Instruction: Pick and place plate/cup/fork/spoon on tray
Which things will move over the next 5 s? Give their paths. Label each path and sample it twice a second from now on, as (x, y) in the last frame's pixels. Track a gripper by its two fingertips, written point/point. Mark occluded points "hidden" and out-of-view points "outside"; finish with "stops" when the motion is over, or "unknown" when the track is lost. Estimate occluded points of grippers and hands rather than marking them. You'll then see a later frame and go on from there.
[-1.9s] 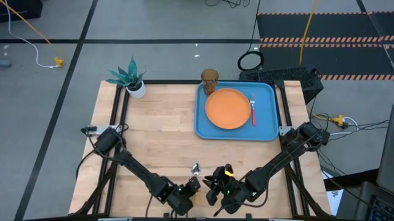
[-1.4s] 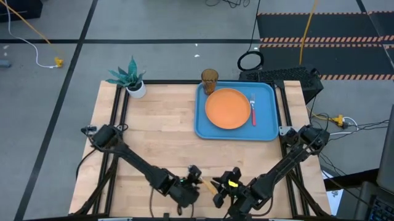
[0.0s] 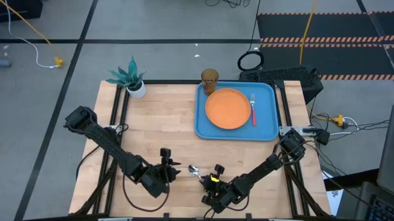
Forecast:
spoon with orange handle: (204, 181) (204, 181) (206, 180) (218, 169) (236, 150) (249, 133) (258, 120) (265, 109) stops
robot's left gripper: (181, 164)/(181, 171) (181, 164)/(181, 171) (182, 164)/(181, 171) (182, 165)/(182, 171) (181, 169)/(181, 176) (181, 173)/(180, 180) (185, 162)/(185, 169) (189, 160)/(189, 167) stops
robot's right gripper: (199, 180)/(200, 178) (198, 182)/(201, 175) (201, 178)/(202, 176) (210, 167)/(210, 166) (233, 145)/(234, 144) (248, 126)/(249, 125) (261, 113)/(262, 112) (263, 106)/(264, 106) stops

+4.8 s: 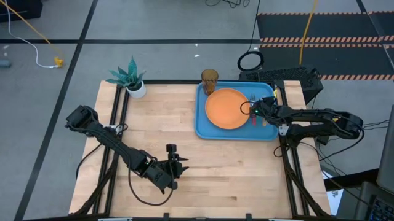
robot's left gripper: (189, 160)/(189, 167) (189, 160)/(189, 167) (192, 161)/(193, 168) (193, 161)/(193, 168) (193, 161)/(193, 168) (193, 161)/(193, 169) (193, 161)/(193, 168) (192, 157)/(192, 164) (184, 139)/(185, 146) (183, 141)/(183, 143) (180, 141)/(180, 141)
robot's right gripper: (261, 105)/(264, 105) (253, 102)/(257, 101) (255, 120)/(257, 119) (262, 124)/(262, 124) (263, 123)/(263, 123) (264, 123)/(264, 123) (265, 122)/(265, 122) (247, 115)/(247, 115) (238, 127)/(238, 127) (239, 142)/(239, 142) (245, 151)/(245, 151)

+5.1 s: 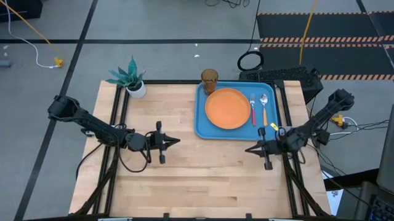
robot's left gripper: (180, 141)/(180, 141) (180, 143)/(180, 143) (179, 146)/(179, 146) (179, 147)/(179, 147) (179, 149)/(179, 149) (179, 149)/(179, 149) (178, 149)/(178, 149) (167, 143)/(167, 143) (160, 139)/(160, 139) (159, 136)/(159, 136) (154, 132)/(154, 133)
robot's right gripper: (246, 150)/(246, 150) (245, 144)/(245, 144) (243, 134)/(243, 134) (245, 128)/(245, 128) (248, 130)/(248, 130) stops

